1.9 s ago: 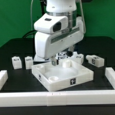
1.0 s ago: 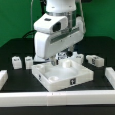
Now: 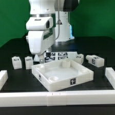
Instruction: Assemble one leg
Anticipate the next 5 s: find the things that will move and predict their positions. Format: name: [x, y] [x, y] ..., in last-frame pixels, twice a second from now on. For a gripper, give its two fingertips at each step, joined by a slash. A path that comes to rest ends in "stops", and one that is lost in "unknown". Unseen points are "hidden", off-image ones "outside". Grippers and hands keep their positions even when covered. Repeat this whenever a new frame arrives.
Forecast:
white square tabletop: [63, 74] [63, 74] [63, 74] [63, 75] [64, 75] [64, 75] [69, 75] [78, 77] [82, 78] [85, 80] [86, 81]
gripper: [43, 63]/[47, 57] [47, 65]/[47, 60] [55, 67]/[53, 62] [62, 68]/[59, 63] [61, 66]/[60, 65] [61, 66]/[60, 65] [66, 66]/[66, 65] [78, 68]/[78, 67] [81, 69]/[81, 69] [84, 70]/[84, 70] [84, 71]/[83, 69]

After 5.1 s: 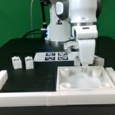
gripper: [85, 72]/[83, 68] [85, 73]/[83, 68] [85, 68]/[83, 63] [86, 59]/[86, 56] [83, 57]/[93, 55] [90, 57]/[103, 54] [92, 56]/[105, 52] [89, 56]/[102, 52] [89, 59]/[102, 56] [89, 61]/[101, 57] [92, 60]/[98, 58]

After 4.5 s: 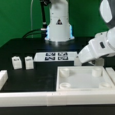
white table leg with markers: [95, 61] [95, 60] [94, 59] [93, 54] [92, 49] [92, 46] [93, 46] [97, 47] [105, 54] [107, 61] [108, 65]
gripper: [89, 61]/[101, 57] [92, 60]/[98, 58] [92, 59]/[98, 57] [92, 46]/[98, 44] [93, 49]/[99, 48] [88, 45]/[95, 44] [87, 44]/[94, 44] [91, 45]/[99, 44] [99, 54]/[107, 53] [103, 59]/[111, 58] [98, 63]/[107, 62]

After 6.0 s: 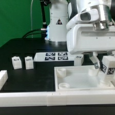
white square tabletop: [84, 80] [83, 80] [82, 80] [82, 80] [82, 80] [82, 80] [82, 80] [82, 80] [83, 80] [84, 80] [86, 79]
white table leg with markers: [108, 70] [106, 72] [103, 72] [103, 72] [103, 72] [103, 72] [104, 73] [105, 73] [106, 72] [107, 72] [108, 72]
gripper: [101, 68]/[109, 68] [100, 70]/[108, 70] [96, 71]/[110, 70] [94, 71]/[112, 70] [93, 67]/[111, 65] [97, 68]/outside [99, 70]/outside [95, 71]/[114, 67] [101, 70]/[109, 68] [101, 70]/[111, 69] [105, 69]/[114, 71]

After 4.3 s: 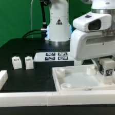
white square tabletop: [83, 80] [86, 80] [87, 79] [89, 79] stops
white table leg with markers: [107, 72] [107, 72] [108, 72] [109, 72] [109, 72] [109, 72] [110, 72] [110, 73] [110, 73] stops
gripper: [101, 70]/[109, 68] [103, 69]/[113, 70] [106, 69]/[114, 71] [104, 68]/outside [100, 69]/outside [101, 71]/outside [106, 70]/outside [105, 69]/outside [107, 69]/outside [108, 68]/outside [103, 69]/outside

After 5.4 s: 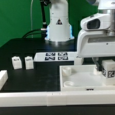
gripper: [102, 70]/outside [100, 73]/outside [106, 72]/outside [104, 70]/[114, 71] [106, 69]/[113, 72] [107, 68]/[114, 73] [102, 68]/outside [99, 70]/outside [103, 70]/outside [104, 70]/outside [104, 69]/[112, 72]

